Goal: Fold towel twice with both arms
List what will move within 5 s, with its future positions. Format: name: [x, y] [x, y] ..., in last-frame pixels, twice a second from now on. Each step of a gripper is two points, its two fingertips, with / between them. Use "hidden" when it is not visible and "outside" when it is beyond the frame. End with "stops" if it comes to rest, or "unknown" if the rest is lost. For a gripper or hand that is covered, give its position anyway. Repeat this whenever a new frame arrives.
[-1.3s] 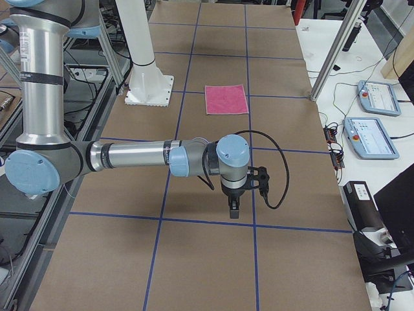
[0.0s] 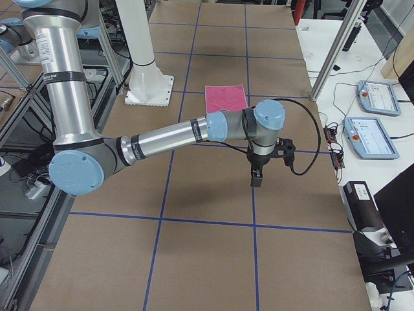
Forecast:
robot's left gripper: outside [250, 17]/[249, 22] [232, 46]/[234, 50] [218, 64]/[222, 68] [211, 73]/[215, 78] [209, 79]/[213, 84] [208, 82]/[210, 87] [207, 84]/[209, 88] stops
robot's right gripper: [253, 164]/[253, 185] [257, 141]/[259, 160] [254, 135]/[257, 154] [252, 122]/[252, 140] [249, 112]/[247, 130] stops

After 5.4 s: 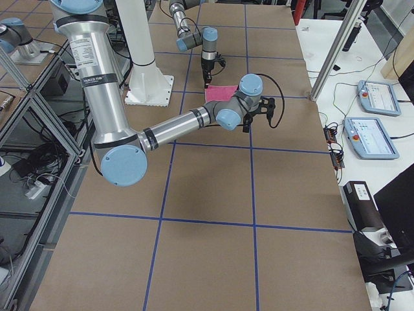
robot's right gripper: [249, 112]/[246, 129] [246, 110]/[244, 127] [234, 101]/[230, 116] [225, 97]/[221, 111] [221, 100]/[216, 112] [218, 102]/[214, 113] [216, 104]/[212, 114] [214, 106]/[210, 114] [212, 106]/[209, 115] [212, 108]/[210, 113] [212, 110]/[211, 112]

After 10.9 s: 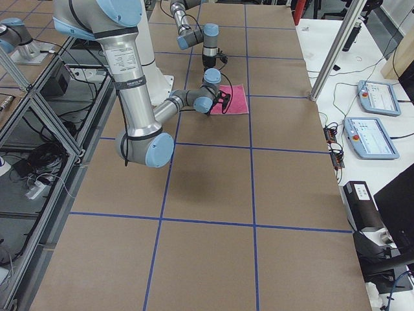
robot's right gripper: [211, 108]/[208, 114] [210, 110]/[209, 112] [210, 110]/[209, 111] [211, 107]/[208, 114] [211, 107]/[208, 114] [211, 107]/[208, 115] [211, 108]/[208, 115] [210, 109]/[208, 114] [209, 111]/[209, 111] [210, 109]/[209, 109] [209, 103]/[209, 103]

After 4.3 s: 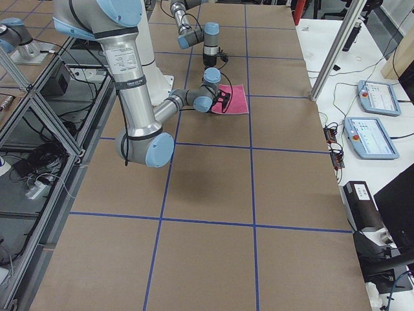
robot's left gripper: [208, 85]/[208, 85] [209, 84]/[209, 84] [209, 82]/[209, 82] [213, 79]/[213, 80] [222, 78]/[222, 78] [227, 81]/[227, 81] [229, 83]/[229, 83] [230, 83]/[230, 83] [233, 82]/[233, 82] stops
robot's right gripper: [209, 110]/[209, 110] [209, 105]/[209, 105] [207, 101]/[207, 102] [209, 99]/[209, 99] [219, 100]/[219, 101] [227, 105]/[227, 105] [231, 109]/[230, 109] [232, 107]/[232, 107] [233, 108]/[233, 109] stops

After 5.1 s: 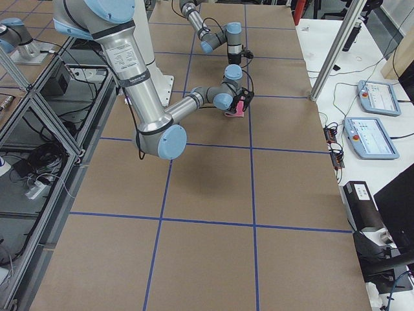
robot's left gripper: [235, 83]/[235, 83] [235, 83]/[235, 83] [234, 82]/[236, 84] [234, 78]/[240, 82] [237, 74]/[243, 76] [244, 61]/[251, 63] [247, 58]/[254, 60] stops
robot's right gripper: [234, 109]/[234, 109] [235, 107]/[234, 108] [238, 102]/[232, 112] [242, 100]/[235, 112] [242, 99]/[234, 111] [236, 100]/[229, 112] [230, 105]/[223, 116] [228, 109]/[225, 115] [228, 111]/[227, 112] [233, 111]/[232, 111] [233, 111]/[232, 111]

